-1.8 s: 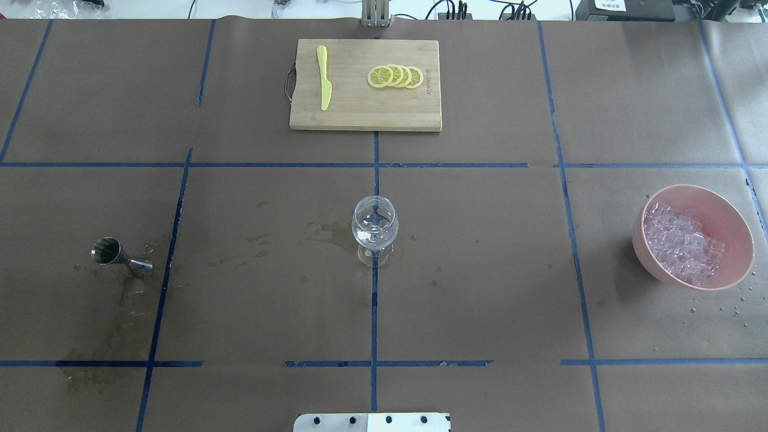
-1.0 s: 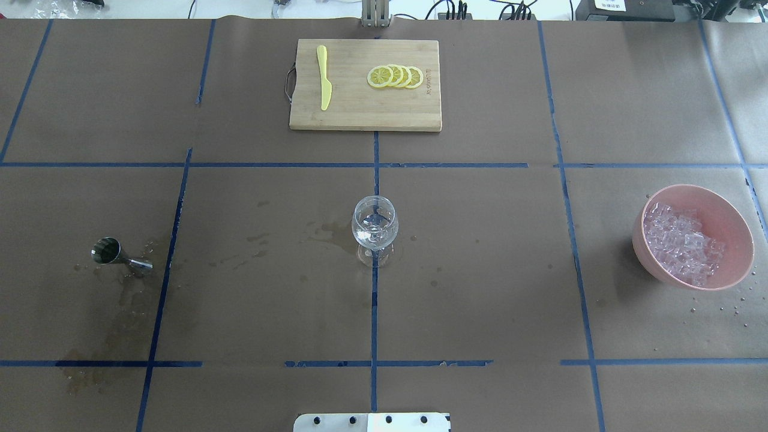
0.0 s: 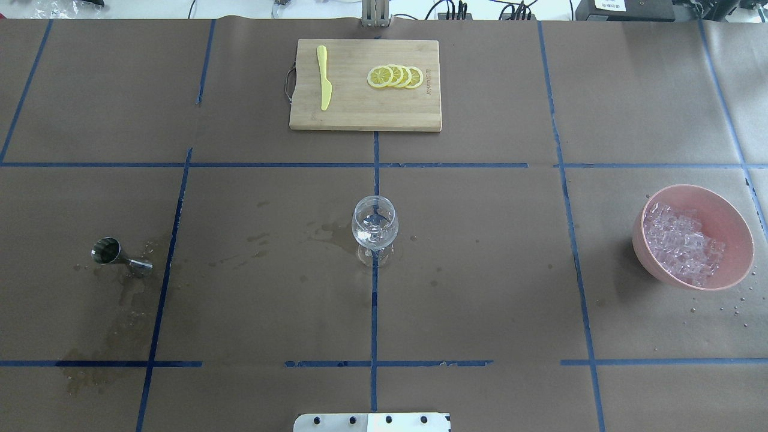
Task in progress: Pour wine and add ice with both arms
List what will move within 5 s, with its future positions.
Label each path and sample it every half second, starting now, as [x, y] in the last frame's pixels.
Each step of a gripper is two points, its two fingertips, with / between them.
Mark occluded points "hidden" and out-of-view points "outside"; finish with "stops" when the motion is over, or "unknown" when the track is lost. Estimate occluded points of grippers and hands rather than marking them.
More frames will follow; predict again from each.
robot's left gripper: outside outside/[14, 145] [20, 179]/[56, 197] [47, 215]/[84, 230] [68, 238]/[108, 254] [79, 254]/[121, 271] [86, 260]/[131, 274] [96, 255]/[142, 266] [108, 253]/[151, 261] [117, 252]/[148, 258] [128, 250]/[138, 252]

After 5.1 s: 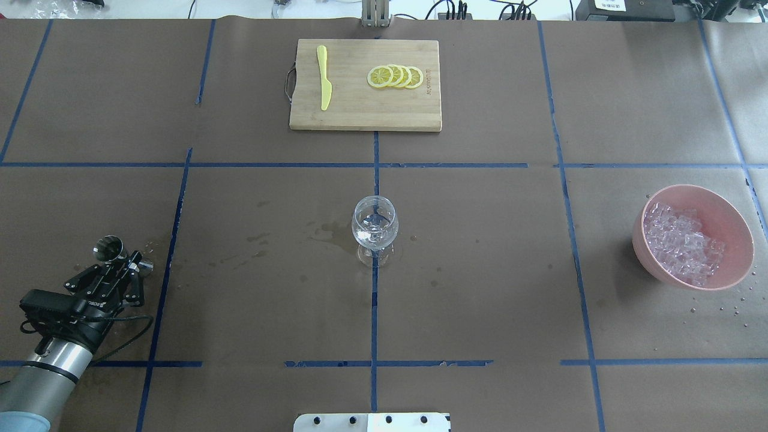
steel jigger: [120, 256] [121, 246] [159, 237] [251, 227] [292, 222] [318, 208] [331, 198] [339, 198] stops
robot's left gripper: [127, 250]/[137, 252] [130, 240]/[140, 242] [180, 227]/[191, 230] [257, 219]/[268, 224] [297, 215]/[309, 220] [313, 200]/[324, 206] [320, 188]/[330, 195] [324, 186]/[332, 194] [331, 185]/[338, 194] stops

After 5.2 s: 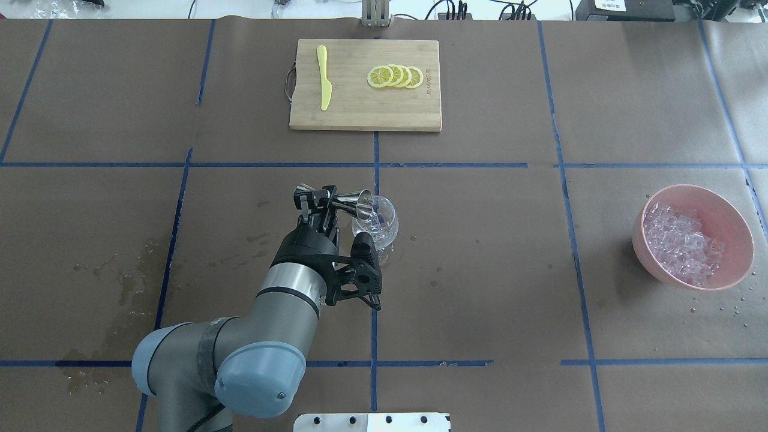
steel jigger: [338, 202] [338, 202] [332, 199] [331, 194] [331, 192] [329, 190] [335, 186] [315, 181] [242, 196] [142, 221] [107, 231]
robot's left gripper: [332, 188]/[335, 198] [334, 189]/[336, 200] [328, 186]/[330, 196] [328, 181]/[329, 191] [327, 177]/[327, 188] [326, 176]/[326, 187] [327, 172]/[330, 183] [302, 173]/[311, 182] [242, 196]/[252, 202] [150, 220]/[160, 224] [114, 229]/[123, 232]

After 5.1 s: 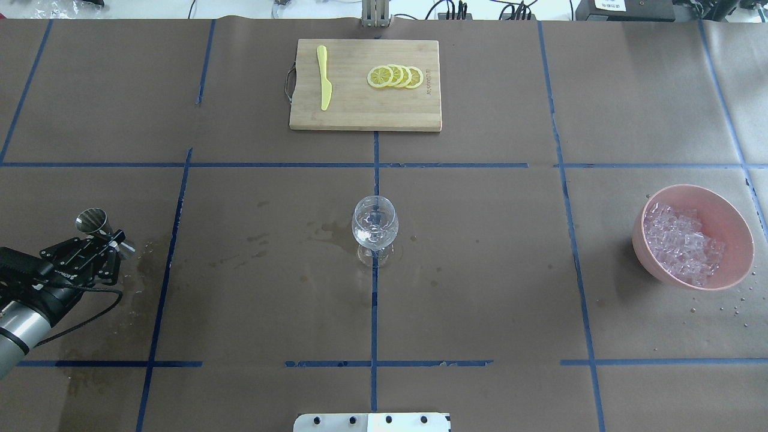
steel jigger: [103, 232] [115, 247] [123, 260] [124, 268] stops
robot's left gripper: [114, 230]/[124, 233] [126, 246]/[135, 250] [134, 258]/[143, 262] [133, 261]/[147, 266] [116, 260]/[155, 276] [98, 274]/[136, 293] [40, 295]/[77, 319] [1, 281]/[35, 307] outside/[10, 285] outside outside
robot's right gripper: outside outside outside outside outside outside outside [735, 178]/outside [697, 224]/[739, 221] [687, 247]/[728, 246] [683, 244]/[701, 243]

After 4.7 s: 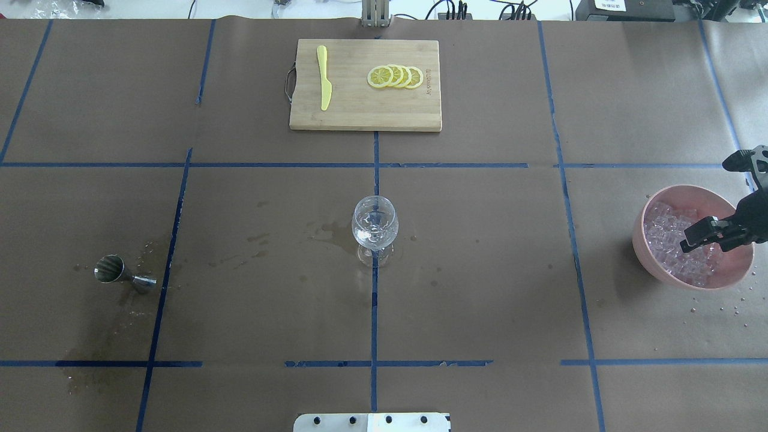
clear ice cube: [690, 246] [685, 238] [679, 230] [648, 194] [573, 186] [485, 193] [396, 202] [372, 216] [374, 226] stops
robot's right gripper: [685, 249]/[724, 248] [682, 241]/[693, 241] [669, 221]/[680, 220] [632, 187]/[643, 188] [525, 182]/[537, 185] [414, 200]/[428, 203] [368, 200]/[382, 204] [357, 192]/[384, 201] [385, 187]/[438, 203] [532, 164]/[581, 168] [720, 142]/[765, 135]

